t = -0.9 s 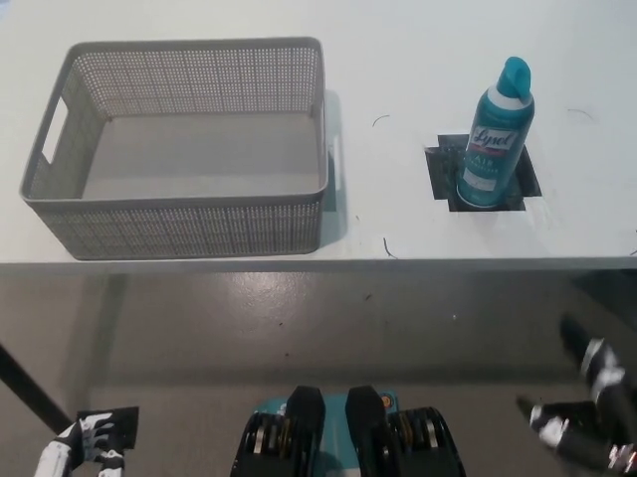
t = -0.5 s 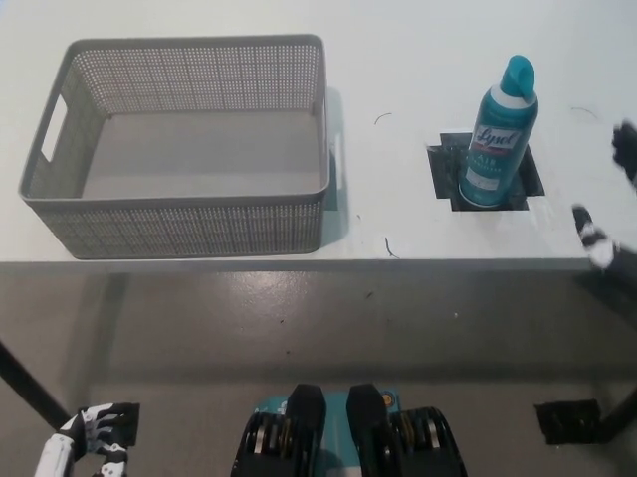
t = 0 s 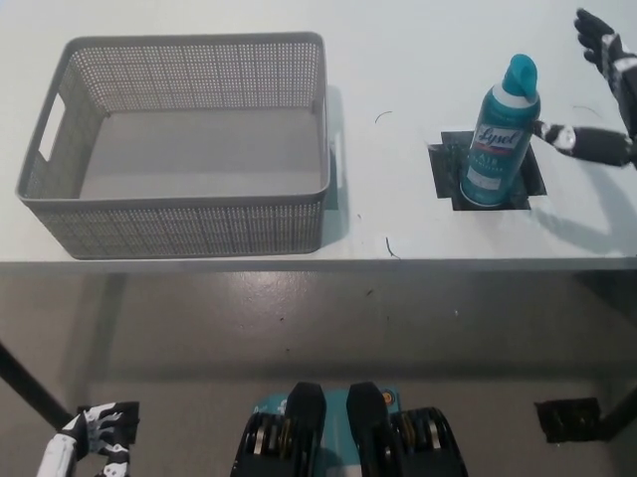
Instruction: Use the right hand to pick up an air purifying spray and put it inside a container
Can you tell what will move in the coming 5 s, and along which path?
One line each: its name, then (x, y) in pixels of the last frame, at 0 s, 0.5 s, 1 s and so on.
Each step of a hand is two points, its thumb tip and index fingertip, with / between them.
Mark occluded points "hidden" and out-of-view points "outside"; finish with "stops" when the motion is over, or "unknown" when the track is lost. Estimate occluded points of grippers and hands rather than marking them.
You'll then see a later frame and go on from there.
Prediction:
teal Lysol spray can: (500, 135) (500, 135) (500, 135) (496, 134) (490, 132) (481, 125) (474, 112) (469, 111) (461, 129) (492, 114) (506, 76)
left robot hand: (105, 444)/(118, 404) (105, 444)/(119, 403) (105, 443)/(124, 402) (108, 441)/(128, 395) (112, 436)/(127, 382) (112, 432)/(122, 372) (117, 429)/(123, 366) (129, 426)/(122, 356) (133, 427)/(125, 357) (136, 427)/(128, 358) (138, 428)/(130, 358)
right robot hand: (535, 126)/(579, 10) (487, 96)/(535, 2) (502, 95)/(548, 16) (506, 107)/(540, 40) (495, 134)/(518, 75) (484, 145)/(510, 102) (471, 149)/(493, 118) (458, 158)/(484, 123) (433, 169)/(472, 128) (462, 139)/(501, 126) (488, 81)/(527, 89)

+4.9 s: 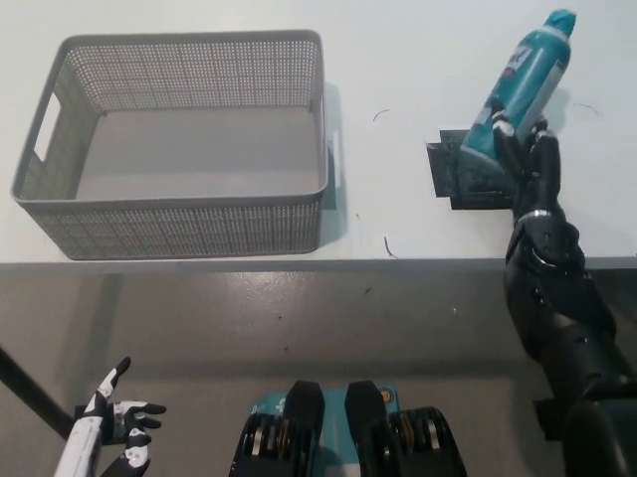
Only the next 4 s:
teal Lysol spray can: (518, 94) (458, 4) (336, 15) (278, 40) (233, 118) (184, 172) (171, 175) (169, 176) (183, 173)
left robot hand: (137, 427)/(129, 358) (140, 429)/(131, 361) (144, 435)/(137, 366) (152, 428)/(141, 367) (155, 419)/(141, 366) (150, 414)/(139, 368) (154, 432)/(137, 375) (145, 440)/(127, 385) (120, 424)/(105, 380)
right robot hand: (495, 101)/(532, 111) (461, 1)/(505, 0) (321, 11)/(374, 9) (256, 47)/(310, 45) (233, 92)/(269, 61) (223, 81)/(256, 9) (378, 154)/(425, 43) (491, 399)/(542, 308) (506, 446)/(555, 358)

